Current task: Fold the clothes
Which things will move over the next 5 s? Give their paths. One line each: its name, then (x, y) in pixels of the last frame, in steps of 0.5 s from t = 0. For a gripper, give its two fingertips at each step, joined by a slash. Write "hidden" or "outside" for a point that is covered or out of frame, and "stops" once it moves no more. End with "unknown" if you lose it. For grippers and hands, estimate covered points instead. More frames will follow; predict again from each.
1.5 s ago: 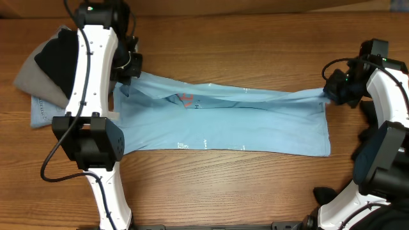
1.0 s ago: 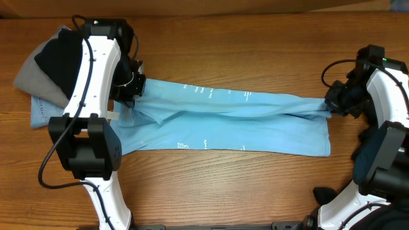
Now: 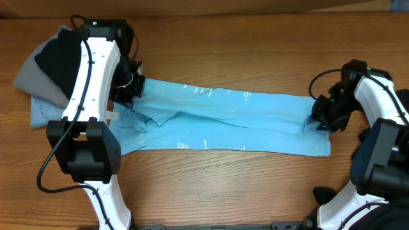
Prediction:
robot's right gripper: (308, 124)/(316, 129) (318, 128)/(326, 134) (302, 117)/(317, 124) (308, 128)/(320, 132) (301, 117)/(315, 122) (303, 110)/(318, 115) (306, 120)/(312, 122) (316, 126)/(316, 126) (301, 112)/(319, 118) (306, 128)/(312, 130) (319, 133)/(319, 133)

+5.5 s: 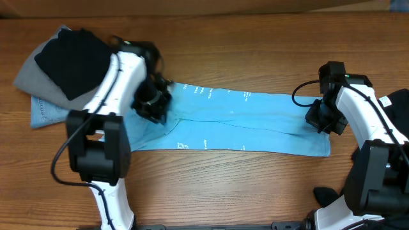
robot's left gripper: (159, 123)/(166, 124) (165, 128)/(173, 131) (165, 133)/(171, 135) (165, 131)/(171, 133) (168, 128)/(170, 129) (167, 129)/(167, 129) (168, 125)/(168, 125) (177, 134)/(177, 134) (181, 134)/(181, 134) (188, 135)/(188, 135) (175, 133)/(194, 139)

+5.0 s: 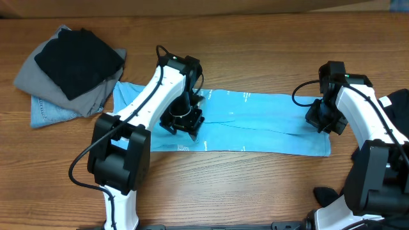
robot's left gripper: (175, 133)/(194, 139) (138, 115)/(151, 114) (143, 137)/(150, 137) (142, 137)/(149, 137) (142, 137)/(149, 137) (142, 137)/(149, 137) (142, 137)/(149, 137) (142, 137)/(149, 137) (138, 137)/(153, 137) stops
robot's right gripper: (322, 130)/(322, 130) (325, 125)/(325, 126) (323, 132)/(338, 141) (327, 104)/(333, 109) (321, 100)/(332, 107) (323, 104)/(326, 106) (322, 105)/(330, 110) (330, 100)/(330, 100) (325, 99)/(339, 110) (325, 117)/(334, 125) (322, 125)/(322, 125)

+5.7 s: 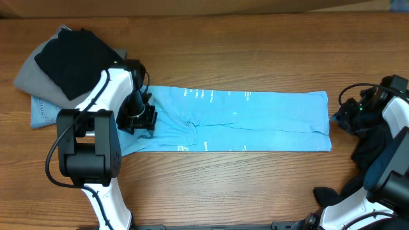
robot's left gripper: (134, 133)/(152, 134) (133, 123)/(147, 124) (107, 124)/(125, 121) (114, 126)/(128, 123) (121, 124)/(135, 121) (128, 115)/(143, 113) (117, 122)/(130, 120) (117, 132)/(128, 129) (121, 131)/(128, 130) (123, 129)/(124, 129) (125, 116)/(125, 116)
robot's right gripper: (331, 118)/(337, 124) (329, 130)/(330, 132) (325, 125)/(332, 132) (325, 119)/(332, 128) stops

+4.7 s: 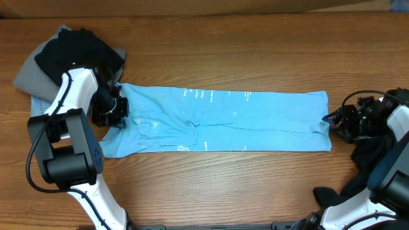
light blue T-shirt: (216, 120) (217, 120) (217, 120) (217, 120) (217, 120) (217, 120) (217, 121) (219, 121) (210, 120) (195, 120) (191, 120)
robot's left gripper: (125, 126)/(125, 126) (125, 112)/(125, 112) (124, 112)/(134, 111) (115, 111)/(126, 109) (119, 109)/(134, 105) (123, 107)/(138, 104) stops
robot's right gripper: (323, 120)/(330, 130) (323, 120)/(330, 130) (323, 120)/(330, 130) (322, 120)/(330, 131) (325, 117)/(337, 128) (313, 118)/(322, 124) (315, 126)/(315, 127) (333, 108)/(334, 108) (285, 106)/(285, 106) (237, 109)/(238, 109) (203, 116)/(207, 115)

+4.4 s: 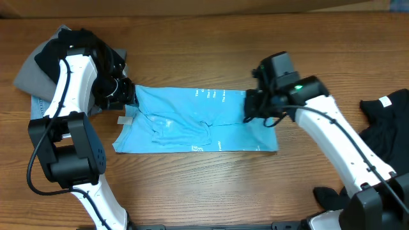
robot's right gripper: (244, 109)/(245, 109) (210, 115)/(210, 115) (212, 111)/(221, 110) (228, 115)/(228, 115) (201, 145)/(201, 145) (227, 111)/(228, 111) (208, 113)/(208, 113) (212, 109)/(213, 109) (202, 138)/(203, 138) (190, 139)/(191, 139) (202, 112)/(203, 112)

